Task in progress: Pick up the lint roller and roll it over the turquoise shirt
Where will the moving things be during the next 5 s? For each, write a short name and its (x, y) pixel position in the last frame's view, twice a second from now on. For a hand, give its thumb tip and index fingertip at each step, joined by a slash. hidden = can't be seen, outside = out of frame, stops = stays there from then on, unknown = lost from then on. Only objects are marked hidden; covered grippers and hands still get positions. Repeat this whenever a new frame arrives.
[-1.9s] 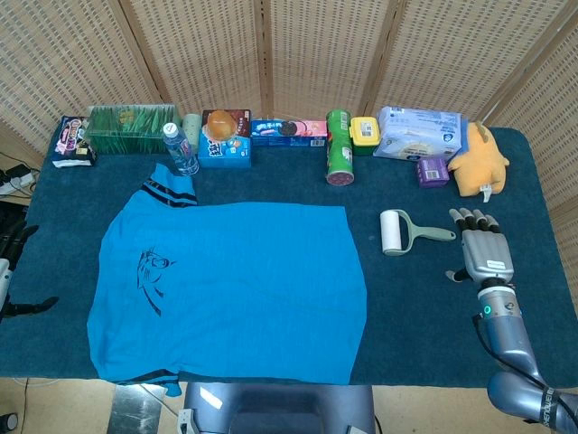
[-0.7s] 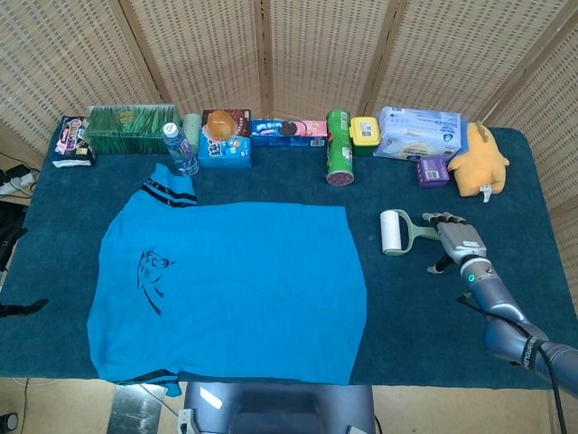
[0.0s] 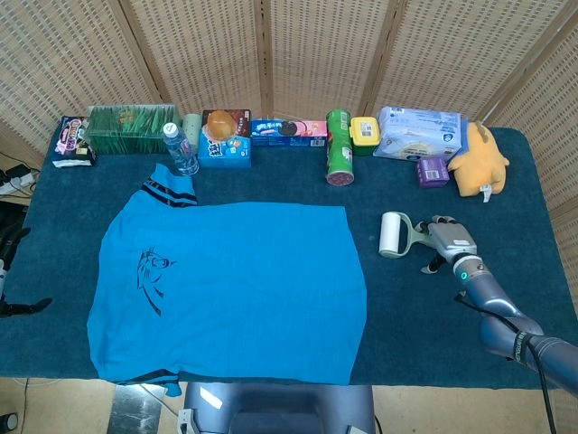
right robot hand: (422, 269)/(416, 228) (425, 266)/(421, 234) (429, 257)/(423, 236) (432, 251)/(424, 236) (431, 248)/(423, 233) (429, 246)/(421, 230) (427, 246)/(421, 231) (425, 249)/(420, 228) (426, 252)/(421, 226) (423, 251)/(421, 227) (421, 244)/(421, 228)

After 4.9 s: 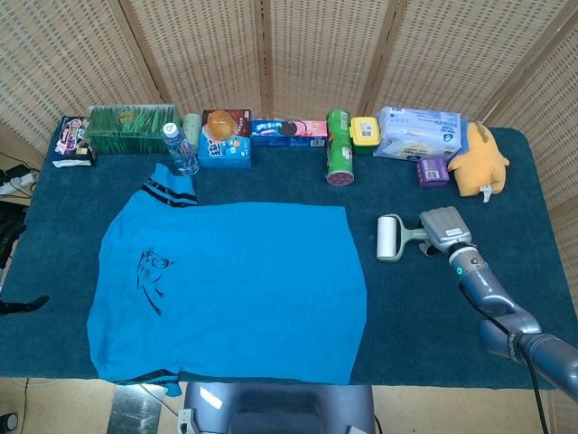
lint roller with green handle: (406, 236) (404, 231) (399, 230) (385, 236) (362, 242) (347, 252) (339, 255) (323, 258) (302, 262) (286, 266) (274, 269)
left robot hand: (49, 297)/(26, 225) (53, 297)/(32, 225) (58, 297)/(39, 225) (65, 298)/(48, 226) (68, 301)/(52, 229) (63, 306)/(44, 234) (64, 308)/(46, 237) (67, 310)/(48, 239) (64, 312)/(45, 242) stops
right robot hand: (421, 245)/(421, 229) (420, 239)/(421, 225) (417, 236)/(417, 223) (404, 240)/(400, 226) (379, 245)/(372, 232) (361, 251)/(353, 242) (351, 253)/(342, 246) (334, 257)/(325, 250) (313, 261)/(304, 254) (297, 264)/(288, 257) (285, 267)/(276, 260)

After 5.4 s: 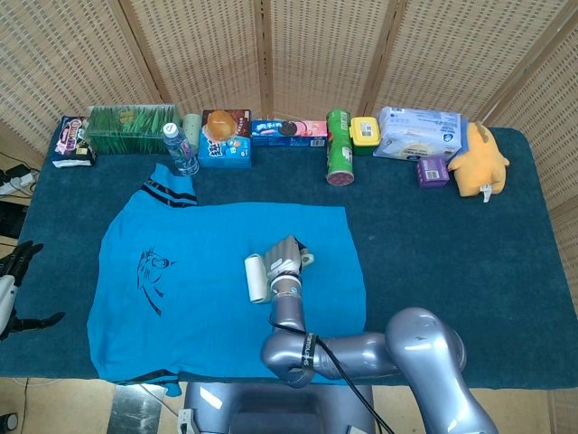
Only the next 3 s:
lint roller with green handle: (270, 271) (305, 266) (349, 262) (371, 249) (379, 231) (403, 235) (409, 228)
left robot hand: (64, 314)/(43, 244) (74, 310)/(57, 240) (79, 309)/(64, 238) (79, 309)/(65, 238) (80, 310)/(65, 239) (84, 310)/(70, 238) (89, 308)/(76, 237)
right robot hand: (282, 269)/(273, 262) (317, 264)/(308, 256) (361, 260)/(352, 252) (385, 249)/(376, 240) (396, 237)/(389, 223) (423, 250)/(409, 213) (440, 256)/(421, 202)

